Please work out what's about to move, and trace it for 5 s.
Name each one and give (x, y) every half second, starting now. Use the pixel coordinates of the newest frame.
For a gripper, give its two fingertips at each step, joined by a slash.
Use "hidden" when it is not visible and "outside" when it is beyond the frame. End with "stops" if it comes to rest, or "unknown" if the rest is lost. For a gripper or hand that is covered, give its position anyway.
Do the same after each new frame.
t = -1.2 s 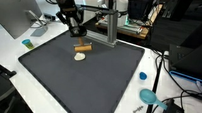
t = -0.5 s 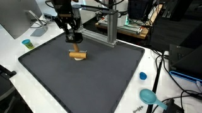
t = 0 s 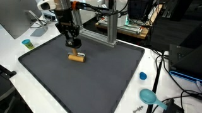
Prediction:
wooden dough roller: (75, 53) (75, 52) (76, 50) (77, 48) (79, 46) (84, 41) (77, 40) (78, 33) (81, 25) (83, 21) (88, 19)
gripper: (69, 40)/(75, 42) (70, 39)/(75, 41) (70, 38)/(75, 39) (71, 36)/(76, 37) (72, 35)/(77, 36) (76, 35)/(81, 36) (70, 30)/(75, 31) (67, 10)/(73, 11) (77, 4)/(82, 5) (80, 6)/(85, 6) (87, 1)/(92, 2)

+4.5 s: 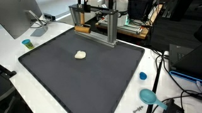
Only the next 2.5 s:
wooden dough roller: (82, 21) (88, 19) (93, 17) (97, 18) (99, 17) (101, 16)
gripper: (79, 6)/(85, 6) (87, 1)/(92, 2) (91, 1)/(96, 2) (94, 3)/(99, 4) (96, 3)/(101, 4) (96, 3)/(103, 4)

